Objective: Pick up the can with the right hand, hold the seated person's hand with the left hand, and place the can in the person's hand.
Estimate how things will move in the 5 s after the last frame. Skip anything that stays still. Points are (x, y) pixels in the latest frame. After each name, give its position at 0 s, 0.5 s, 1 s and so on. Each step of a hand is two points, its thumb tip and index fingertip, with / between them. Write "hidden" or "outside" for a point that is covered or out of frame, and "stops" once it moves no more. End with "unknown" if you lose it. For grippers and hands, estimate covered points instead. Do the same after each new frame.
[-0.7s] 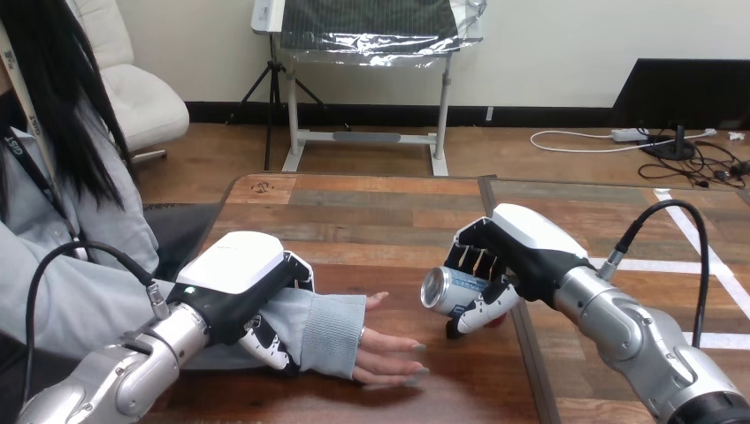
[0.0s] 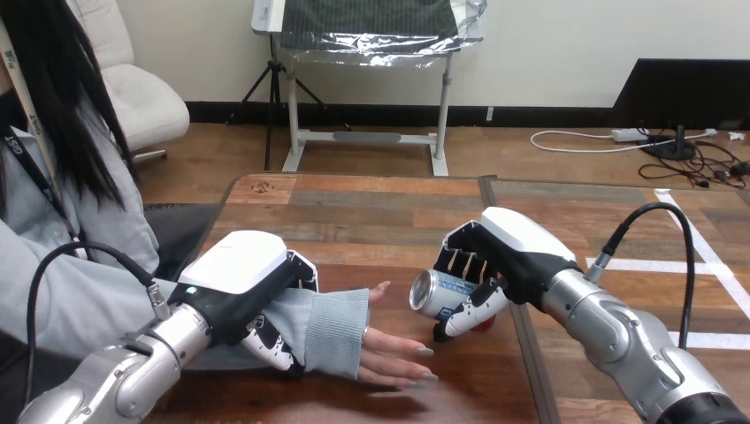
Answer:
silver and blue drink can: (454, 301) (448, 309) (437, 312) (422, 312) (416, 309) (413, 315) (411, 311) (409, 305) (405, 303) stops
left robot hand: (298, 374)/(313, 300) (303, 371)/(317, 295) (307, 367)/(320, 291) (311, 363)/(322, 287) (311, 361)/(322, 285) (311, 361)/(323, 285) (313, 358)/(325, 280) (315, 354)/(327, 274) stops
right robot hand: (437, 337)/(437, 274) (432, 343)/(430, 282) (423, 345)/(416, 284) (413, 344)/(397, 282) (404, 346)/(388, 279) (398, 353)/(386, 282) (396, 350)/(385, 277) (395, 343)/(383, 271) (393, 341)/(381, 268) (393, 339)/(379, 266) (394, 340)/(373, 265)
person's hand: (389, 283)/(432, 351) (390, 273)/(437, 348) (390, 268)/(442, 349) (390, 268)/(445, 353) (402, 266)/(438, 368) (406, 283)/(429, 388) (406, 282)/(429, 360) (404, 276)/(431, 320) (402, 272)/(428, 313) (399, 265)/(423, 303) (400, 262)/(408, 293)

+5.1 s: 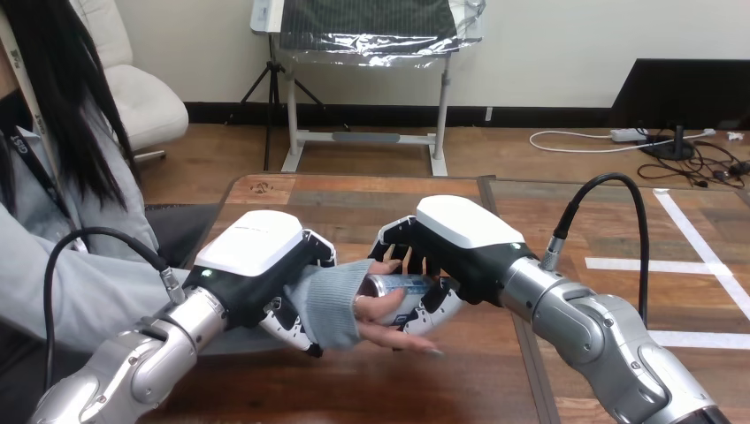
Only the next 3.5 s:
silver and blue drink can: (404, 299) (408, 296) (409, 295) (411, 294) (412, 293) (412, 290) (408, 287) (394, 288)
left robot hand: (318, 354)/(330, 272) (321, 354)/(334, 271) (324, 353)/(336, 269) (326, 353)/(339, 268) (330, 354)/(342, 266) (339, 356)/(350, 259) (354, 355)/(365, 247) (366, 357)/(373, 224)
right robot hand: (395, 341)/(371, 265) (400, 346)/(370, 261) (402, 345)/(370, 259) (406, 344)/(374, 256) (411, 346)/(378, 253) (403, 343)/(377, 233) (389, 337)/(376, 212) (388, 327)/(382, 208)
person's hand: (401, 261)/(404, 290) (405, 260)/(408, 287) (406, 261)/(409, 285) (407, 261)/(412, 284) (408, 261)/(413, 283) (406, 258)/(412, 279) (401, 253)/(407, 274) (387, 253)/(390, 273)

